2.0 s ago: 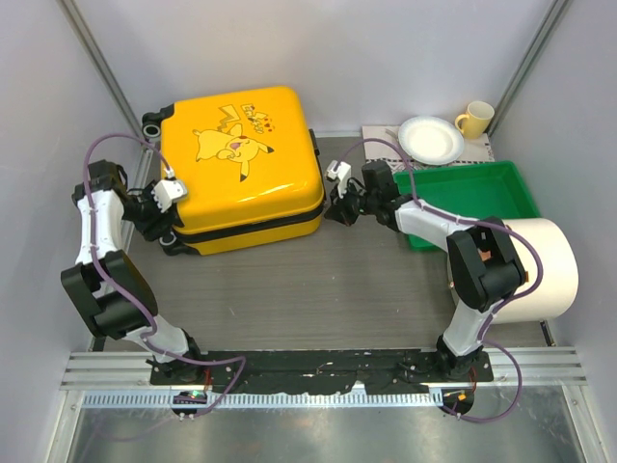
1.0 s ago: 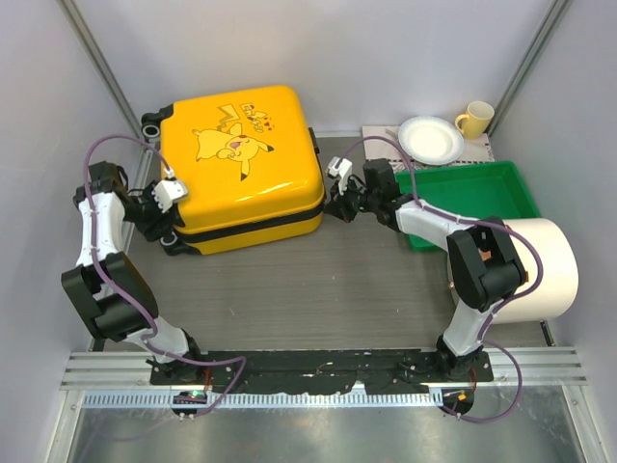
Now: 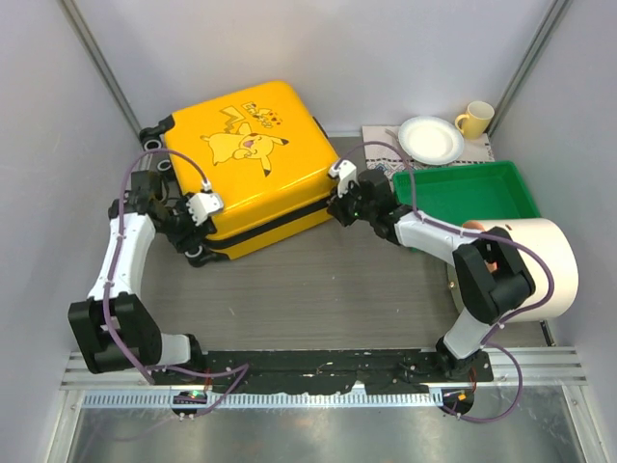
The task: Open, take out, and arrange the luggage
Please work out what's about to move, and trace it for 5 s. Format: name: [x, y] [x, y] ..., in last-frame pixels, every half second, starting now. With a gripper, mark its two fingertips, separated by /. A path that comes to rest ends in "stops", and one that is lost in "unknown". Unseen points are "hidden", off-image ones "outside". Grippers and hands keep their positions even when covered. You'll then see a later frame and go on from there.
yellow Pikachu suitcase: [248, 170] [263, 170] [273, 167] [273, 167] [273, 167] [273, 167] [273, 167] [270, 166] [253, 166] [229, 167] [233, 167]
robot's left gripper: [193, 226]/[201, 244] [237, 236]/[247, 250] [253, 239]/[266, 247] [248, 238]/[261, 240] [215, 199]/[243, 212] [149, 142]/[177, 158] [156, 156]/[179, 173] [169, 159]/[179, 170] [149, 203]/[164, 210] [152, 221]/[169, 220] [158, 219]/[174, 216]
robot's right gripper: [330, 208]/[330, 208] [329, 214]/[329, 214] [291, 248]/[291, 248] [280, 252]/[280, 251] [297, 238]/[297, 237] [304, 232]/[304, 231] [304, 231]/[304, 231] [303, 231]/[304, 230] [306, 210]/[307, 209] [306, 178]/[306, 178] [305, 203]/[305, 202]

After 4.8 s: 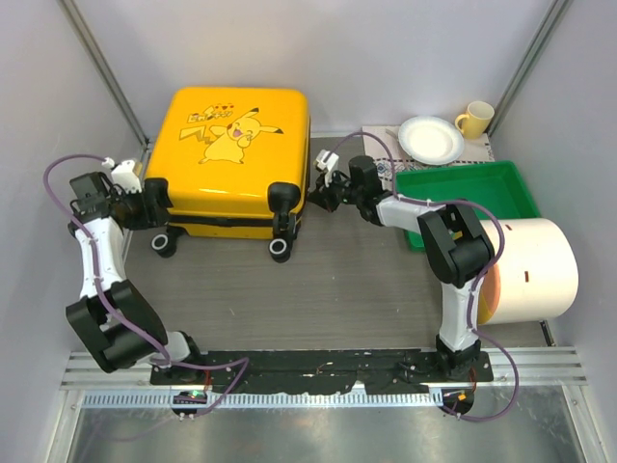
robot's left gripper: [155, 217]/[171, 215] [164, 225]/[180, 222] [171, 230]/[186, 225] [188, 229]/[201, 222] [204, 228]/[214, 219] [207, 228]/[218, 219] [212, 229]/[222, 220] [220, 229]/[230, 220] [221, 231]/[232, 221] [224, 233]/[235, 223] [226, 233]/[237, 223]
robot's right gripper: [309, 197]/[309, 197] [310, 212]/[310, 212] [300, 231]/[301, 230] [306, 205]/[306, 205] [310, 202]/[310, 202] [304, 202]/[305, 202] [296, 205]/[296, 205] [269, 220]/[269, 220] [271, 225]/[271, 225] [268, 227]/[268, 227] [283, 225]/[283, 225]

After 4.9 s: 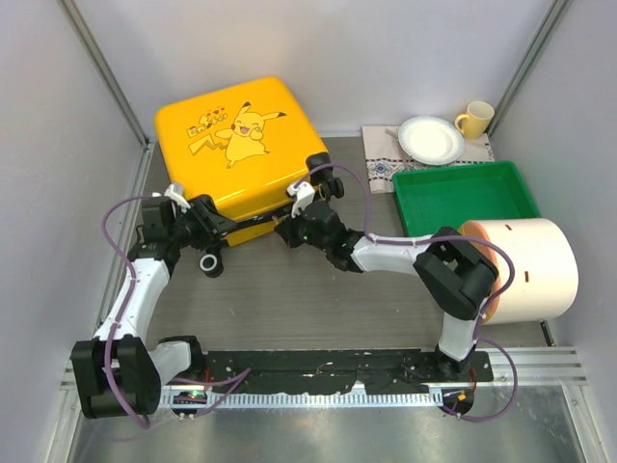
robot's right gripper: [275, 229]/[275, 229] [293, 218]/[294, 217] [308, 211]/[308, 211] [280, 225]/[280, 224] [208, 290]/[208, 290] [263, 247]/[263, 246] [292, 228]/[300, 219] [277, 228]/[292, 214] [281, 217]/[285, 214] [294, 213]/[295, 213] [288, 217]/[288, 217]

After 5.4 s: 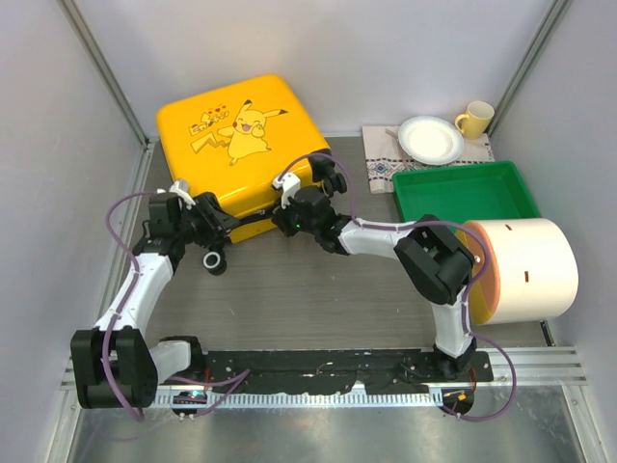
robot's left gripper: [229, 231]/[240, 222] [229, 231]/[240, 222] [235, 233]/[246, 223] [235, 233]/[246, 223] [233, 233]/[244, 224] [237, 234]/[248, 224] [241, 234]/[253, 224] [232, 231]/[244, 221] [238, 232]/[250, 223] stops
robot's right gripper: [270, 221]/[271, 221] [280, 219]/[281, 218] [300, 212]/[300, 212] [313, 206]/[314, 206] [275, 221]/[275, 221] [292, 217]/[293, 216] [287, 223]/[287, 222] [279, 223]/[279, 223] [292, 221]/[292, 221] [303, 215]/[304, 215] [286, 223]/[286, 223]

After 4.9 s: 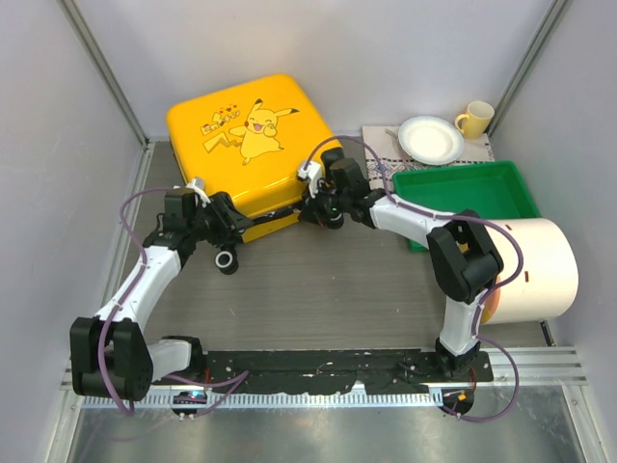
yellow Pikachu suitcase: [251, 158] [249, 158] [249, 158] [252, 158] [256, 158] [258, 160] [260, 161] [275, 168] [280, 170] [277, 176] [256, 168]
robot's left gripper: [240, 232]/[252, 223] [234, 232]/[246, 222] [232, 231]/[244, 222] [236, 231]/[248, 222] [238, 233]/[257, 222] [205, 219]/[221, 212] [207, 214]/[230, 208] [136, 167]/[157, 151] [166, 128]/[183, 117] [197, 136]/[202, 134] [222, 183]/[225, 184]
robot's right gripper: [298, 219]/[298, 219] [281, 222]/[281, 222] [278, 222]/[279, 221] [254, 233]/[254, 233] [264, 232]/[264, 232] [266, 235]/[266, 235] [269, 236]/[269, 236] [311, 235]/[311, 235] [326, 230]/[327, 230] [324, 232]/[324, 232] [312, 224]/[312, 223]

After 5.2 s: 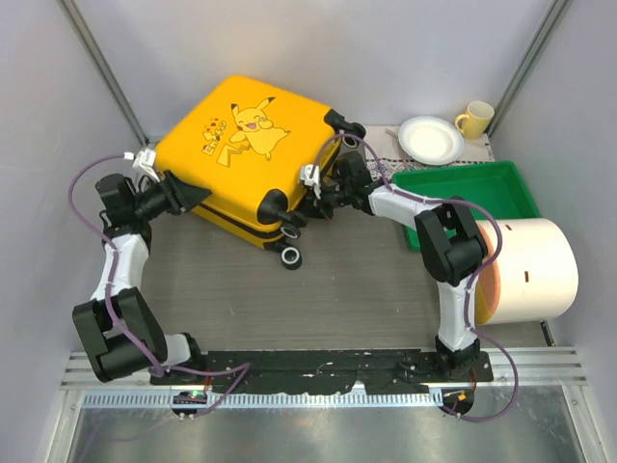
yellow Pikachu suitcase: [248, 163] [255, 167] [262, 165] stops
robot's left gripper: [205, 191]/[211, 190] [226, 196]/[237, 219] [256, 231]/[260, 250] [261, 233]/[268, 247] [263, 235]/[270, 246] [273, 234]/[280, 242] [255, 223]/[267, 231] [218, 206]/[229, 208] [220, 208]/[234, 210] [206, 208]/[227, 207] [205, 209]/[226, 209]
robot's right gripper: [301, 213]/[301, 213] [313, 220]/[313, 220] [306, 234]/[306, 233] [302, 235]/[302, 235] [297, 243]/[298, 243] [288, 241]/[289, 240] [285, 242]/[286, 241] [264, 244]/[264, 244] [232, 247]/[245, 237] [246, 224]/[259, 194] [368, 139]/[389, 125]

